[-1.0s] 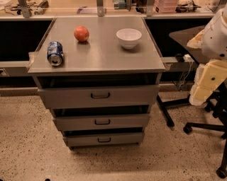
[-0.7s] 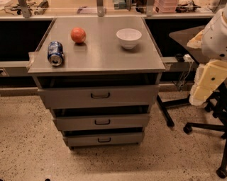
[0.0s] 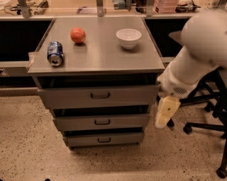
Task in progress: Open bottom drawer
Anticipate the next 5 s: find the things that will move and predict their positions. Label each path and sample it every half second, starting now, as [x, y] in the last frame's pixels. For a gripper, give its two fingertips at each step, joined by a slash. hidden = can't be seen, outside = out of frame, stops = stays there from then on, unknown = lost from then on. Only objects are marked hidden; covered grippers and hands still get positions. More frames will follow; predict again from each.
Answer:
white robot gripper with yellow fingers: [159, 127]/[157, 80] [146, 146]/[145, 102] [140, 154]/[139, 109] [134, 153]/[135, 113] [129, 153]/[132, 118] [127, 151]/[129, 118] [122, 152]/[121, 121] [121, 157]/[118, 127] [122, 157]/[118, 129] [124, 157]/[120, 129] [127, 157]/[123, 130]

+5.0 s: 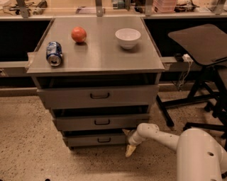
gray drawer with black handle: [104, 138] [104, 138] [104, 138] [104, 139] [104, 141] [104, 143] [104, 143] [104, 145] [104, 146] stops
white robot gripper with yellow fingers: [127, 157]/[123, 130] [128, 153]/[124, 129] [127, 150]/[125, 131] [126, 150]/[124, 132] [125, 153]/[123, 135] [123, 156]/[121, 138] [122, 156]/[120, 140] [122, 157]/[119, 142] [126, 164]/[120, 141] [125, 166]/[119, 140] [123, 170]/[118, 147]

